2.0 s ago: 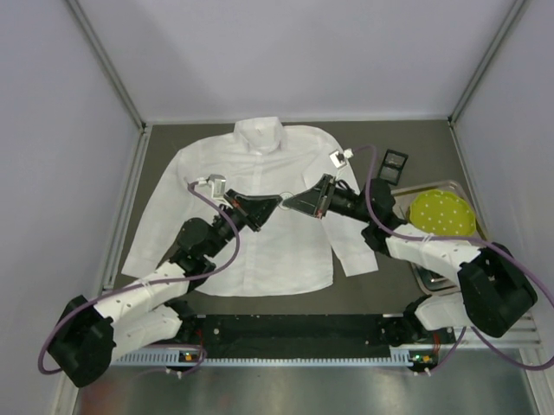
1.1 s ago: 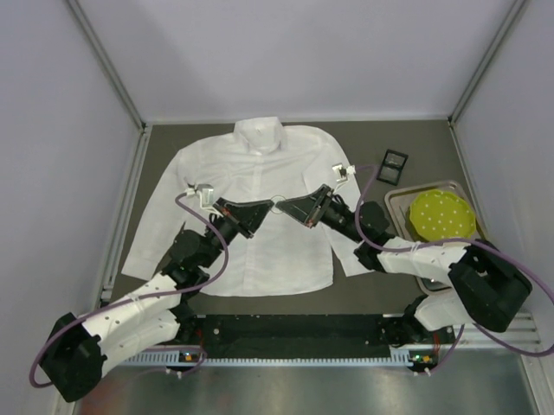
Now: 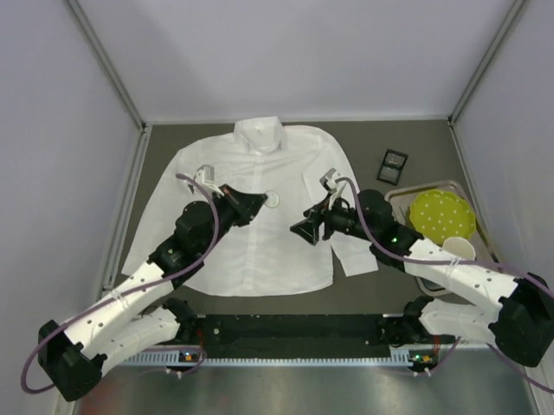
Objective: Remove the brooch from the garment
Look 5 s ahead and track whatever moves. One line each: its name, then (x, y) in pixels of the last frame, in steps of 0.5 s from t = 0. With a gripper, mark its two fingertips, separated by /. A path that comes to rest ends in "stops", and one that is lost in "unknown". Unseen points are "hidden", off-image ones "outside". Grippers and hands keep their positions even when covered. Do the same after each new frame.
round orange brooch with white back: (272, 199) (273, 218) (275, 228) (279, 231) (284, 227) (323, 215) (361, 205) (384, 184) (394, 173) stops
robot's left gripper: (265, 195)/(265, 195) (266, 214)/(266, 214) (269, 224)/(269, 224) (271, 227)/(271, 227) (260, 229)/(269, 214) (244, 214)/(260, 204) (266, 209)/(283, 206) (274, 203)/(292, 202) (284, 199)/(302, 200) stops
robot's right gripper: (291, 226)/(303, 213) (288, 246)/(294, 229) (281, 234)/(283, 228) (280, 233)/(280, 233) (284, 226)/(284, 226) (331, 213)/(331, 213) (367, 210)/(367, 210) (394, 186)/(394, 186) (399, 172)/(399, 172) stops

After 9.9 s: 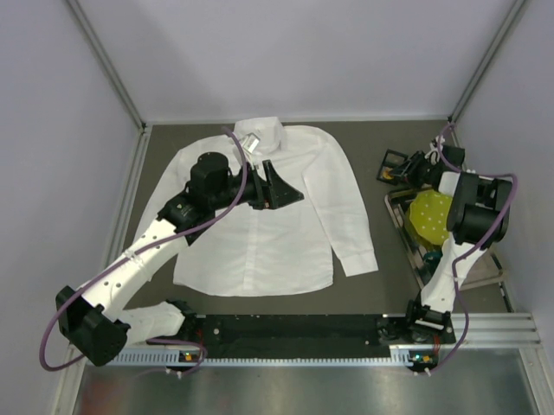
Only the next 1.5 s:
robot's left gripper: (288, 195)/(303, 195) (288, 195)/(303, 194) (285, 195)/(300, 194) (248, 193)/(266, 193)
robot's right gripper: (389, 173)/(392, 177) (391, 173)/(396, 177) (401, 166)/(410, 171) (369, 190)/(397, 191)

